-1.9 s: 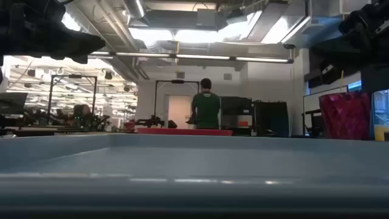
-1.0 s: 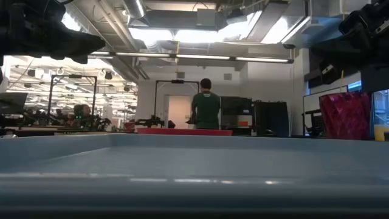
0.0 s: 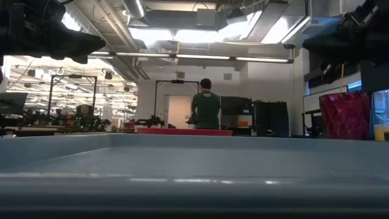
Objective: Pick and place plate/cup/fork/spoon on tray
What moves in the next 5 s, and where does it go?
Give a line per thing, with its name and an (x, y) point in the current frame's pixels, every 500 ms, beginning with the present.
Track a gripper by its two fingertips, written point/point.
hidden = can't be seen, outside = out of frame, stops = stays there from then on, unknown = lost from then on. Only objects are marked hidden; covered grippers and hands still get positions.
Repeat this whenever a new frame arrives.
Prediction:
magenta faceted cup: (345, 117) (345, 117) (345, 117) (345, 117) (345, 117) (345, 117) (345, 117) (343, 115) (335, 104) (326, 93) (337, 112)
robot's right gripper: (304, 45)/(304, 46) outside (321, 16)/(322, 17) (333, 25)/(333, 26) (353, 59)/(353, 60) (349, 84)/(347, 86) (347, 103)/(345, 105) (344, 111)/(344, 112) (319, 84)/(319, 84) (327, 65)/(327, 65) (336, 87)/(336, 87)

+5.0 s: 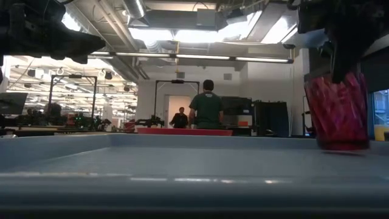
robot's right gripper: (336, 87)/(336, 87) (335, 92)/(335, 93) (337, 91)/(336, 92) (341, 89)/(338, 93) (325, 37)/(322, 45) (307, 27)/(304, 31) (304, 29)/(306, 28) (312, 30)/(314, 34) (305, 48)/(306, 52) (309, 50)/(308, 53) (306, 56)/(304, 56)

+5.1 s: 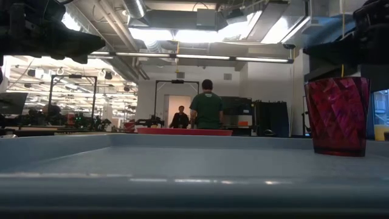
robot's left gripper: (104, 43)/(101, 40) (104, 43)/(101, 40) (104, 43)/(101, 40) (105, 39)/(101, 37) outside (137, 29)/(140, 29) (159, 78)/(161, 77) (151, 110)/(154, 109) (148, 123)/(151, 123) stops

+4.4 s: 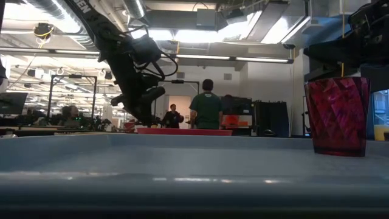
red plate: (184, 133) (185, 133) (187, 133) (186, 131) (185, 127) (189, 127) (194, 128) (199, 106) (207, 87) (224, 77) (249, 81)
robot's left gripper: (147, 123)/(151, 123) (146, 122)/(150, 122) (137, 125)/(141, 125) (141, 126)/(145, 126) (139, 136)/(143, 137) (142, 132)/(143, 132) (159, 120)/(160, 120) (168, 94)/(168, 94) (180, 71)/(180, 71) (186, 76)/(186, 76) (201, 91)/(201, 90)

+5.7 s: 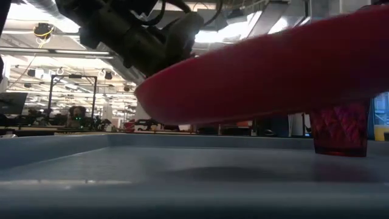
red plate: (281, 73) (282, 146) (281, 150) stops
robot's left gripper: (212, 103)/(213, 103) (214, 105)/(215, 103) (215, 97)/(217, 95) (151, 99)/(151, 97) (81, 114)/(81, 112) (11, 108)/(11, 106) outside outside outside outside outside

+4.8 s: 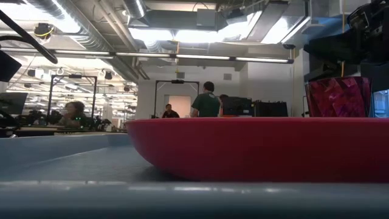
orange-handled fork: hidden hidden hidden hidden hidden (17, 122) (51, 115) (51, 120) (49, 141) (51, 156) (52, 159)
robot's left gripper: outside outside outside outside outside outside (98, 102)/(99, 102) (112, 122)/(113, 122) (91, 139)/(93, 139) (80, 152)/(88, 150) (82, 140)/(90, 138)

